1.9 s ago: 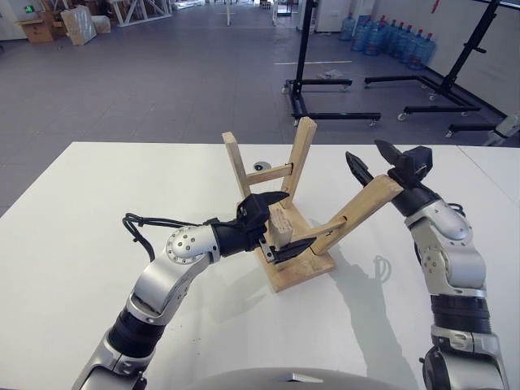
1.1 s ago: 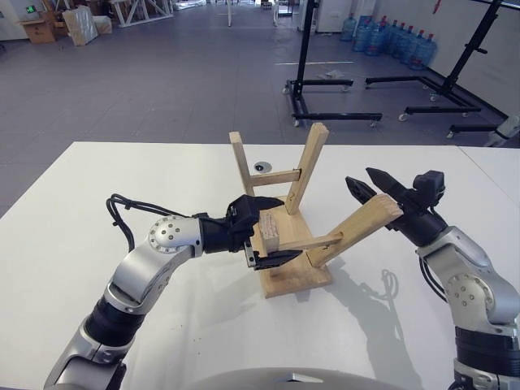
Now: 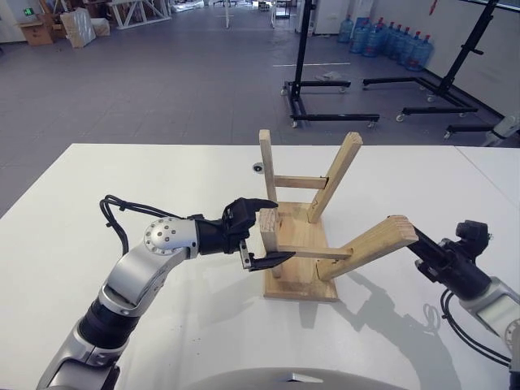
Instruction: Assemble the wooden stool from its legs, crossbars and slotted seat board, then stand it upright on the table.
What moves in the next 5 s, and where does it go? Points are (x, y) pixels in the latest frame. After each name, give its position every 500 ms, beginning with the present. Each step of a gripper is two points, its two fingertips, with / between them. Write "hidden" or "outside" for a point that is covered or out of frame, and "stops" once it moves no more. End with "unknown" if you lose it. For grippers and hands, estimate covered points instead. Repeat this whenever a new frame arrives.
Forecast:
wooden stool: (305, 227) (305, 230) (303, 228) (303, 225) (305, 221) (305, 215) (303, 211) (299, 211) (286, 233) (276, 250) (268, 256)
left gripper: (279, 206)/(296, 253) (279, 207)/(292, 256) (278, 206)/(286, 255) (262, 190)/(273, 234) (243, 186)/(256, 225) (235, 210)/(247, 250) (247, 221)/(261, 259) (253, 217)/(267, 248) (254, 244)/(256, 262) (240, 249)/(243, 254) (228, 242)/(233, 241)
right gripper: (388, 217)/(379, 225) (382, 220)/(383, 228) (374, 216)/(378, 224) (351, 231)/(356, 244) (334, 246)/(336, 268) (346, 235)/(341, 257) (346, 230)/(334, 251) (334, 237)/(323, 250) (326, 248)/(320, 259) (320, 252)/(317, 256) (318, 246)/(316, 245)

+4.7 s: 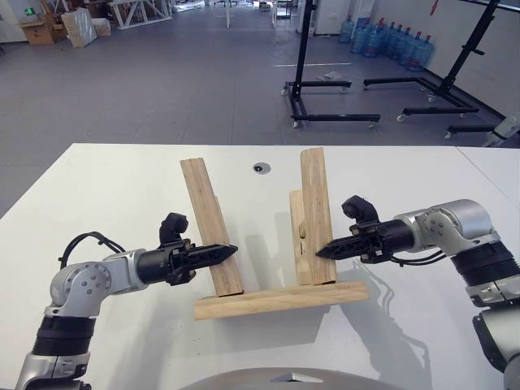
wooden stool: (272, 256) (265, 255) (260, 255) (258, 255) (260, 254) (264, 253) (264, 249) (257, 237) (259, 219) (276, 192) (292, 165)
left gripper: (232, 249)/(238, 248) (224, 237)/(230, 237) (212, 233)/(216, 237) (192, 254)/(195, 273) (188, 276)/(191, 312) (205, 271)/(209, 303) (208, 276)/(209, 296) (207, 272)/(209, 292) (205, 256)/(207, 273) (201, 221)/(204, 233) (197, 186)/(201, 193)
right gripper: (318, 253)/(315, 254) (318, 241)/(317, 238) (327, 236)/(325, 234) (340, 252)/(338, 263) (336, 277)/(335, 306) (330, 292)/(328, 324) (326, 286)/(322, 315) (313, 256)/(305, 282) (312, 227)/(303, 246) (329, 201)/(324, 207) (346, 175)/(344, 167)

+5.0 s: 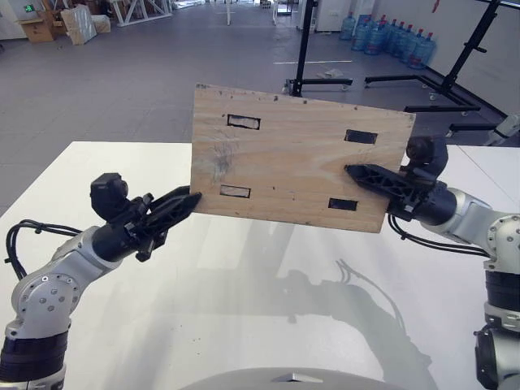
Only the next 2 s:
wooden stool: (292, 165) (270, 176) (263, 174) (278, 163) (283, 167)
left gripper: (197, 186)/(201, 193) (182, 195)/(194, 204) (183, 214)/(194, 228) (197, 233)/(202, 253) (199, 231)/(205, 251)
right gripper: (346, 175)/(344, 167) (321, 183)/(319, 173) (306, 175)/(305, 162) (309, 156)/(312, 138) (312, 156)/(318, 134)

